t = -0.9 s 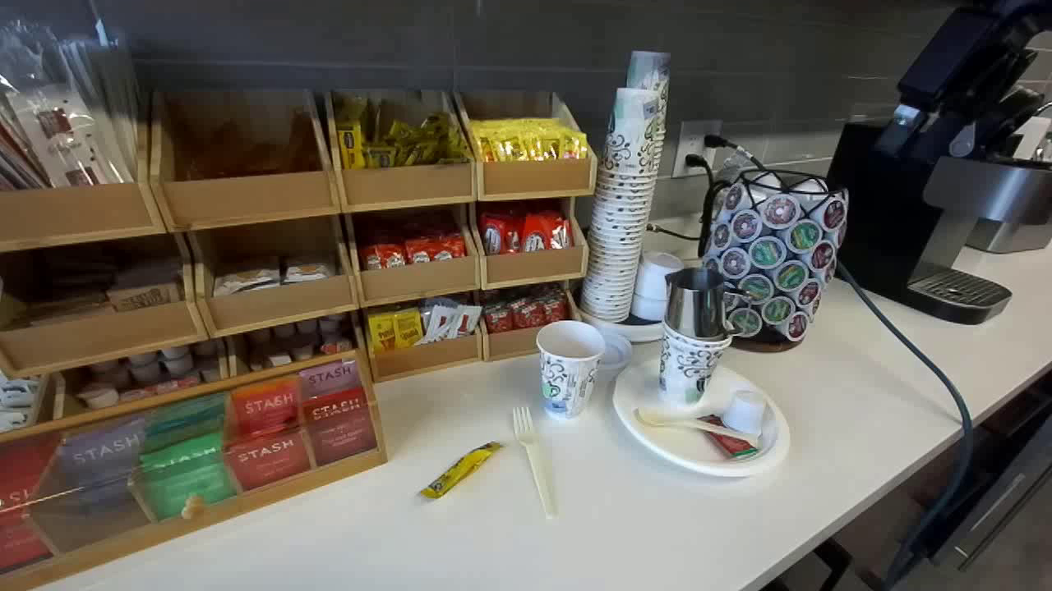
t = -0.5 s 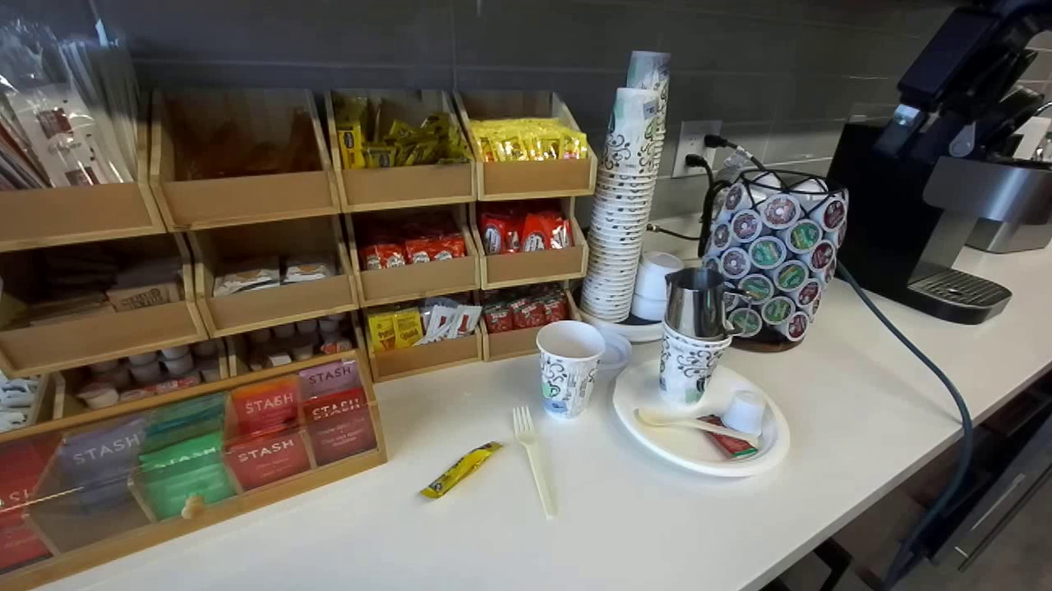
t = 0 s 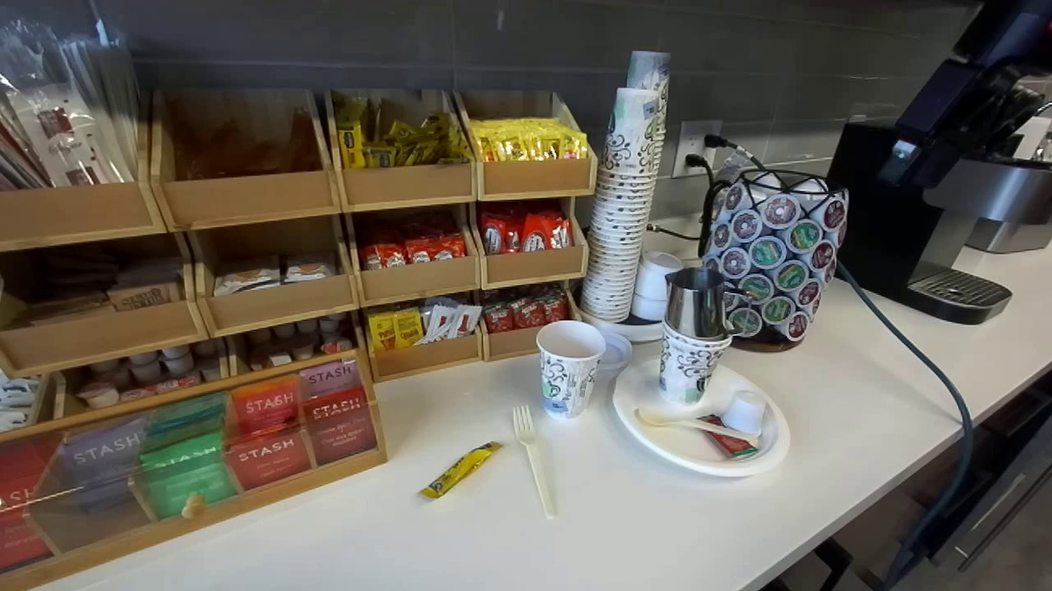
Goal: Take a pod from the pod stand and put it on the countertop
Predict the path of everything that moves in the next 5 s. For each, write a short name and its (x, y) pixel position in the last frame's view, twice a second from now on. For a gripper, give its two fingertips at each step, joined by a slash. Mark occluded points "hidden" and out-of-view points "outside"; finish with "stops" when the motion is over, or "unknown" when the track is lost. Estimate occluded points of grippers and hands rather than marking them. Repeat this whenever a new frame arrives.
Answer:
gripper: (921, 185)/(887, 182) (899, 223)/(863, 222) (872, 220)/(835, 223) (860, 210)/(823, 214) (877, 214)/(837, 219) (872, 219)/(830, 223) (869, 221)/(827, 225) (861, 222)/(820, 225) (857, 223)/(816, 226) stops

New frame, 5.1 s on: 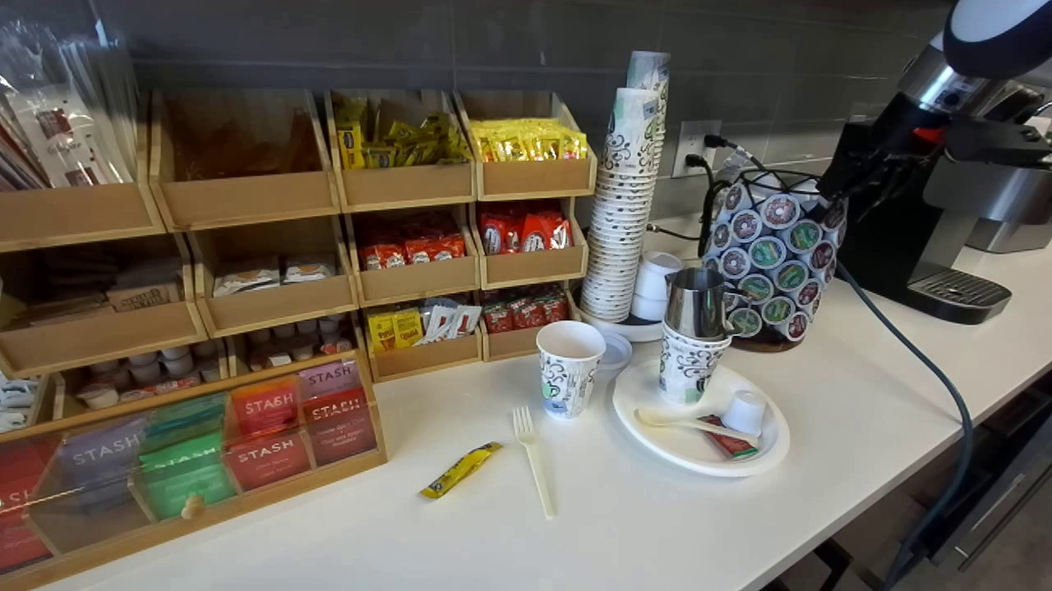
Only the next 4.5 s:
white coffee pod with dark red lid: (827, 213) (834, 213) (873, 210) (920, 273) (891, 381) (883, 392) (893, 387) (912, 411) (920, 422) (920, 422)
gripper: (852, 218)/(817, 219) (849, 220)/(825, 222) (902, 215)/(885, 217) (958, 282)/(956, 284) (926, 372)/(917, 389) (919, 373)/(910, 399) (923, 369)/(915, 394) (944, 388)/(940, 415) (932, 379)/(919, 422) (983, 326)/(949, 348)

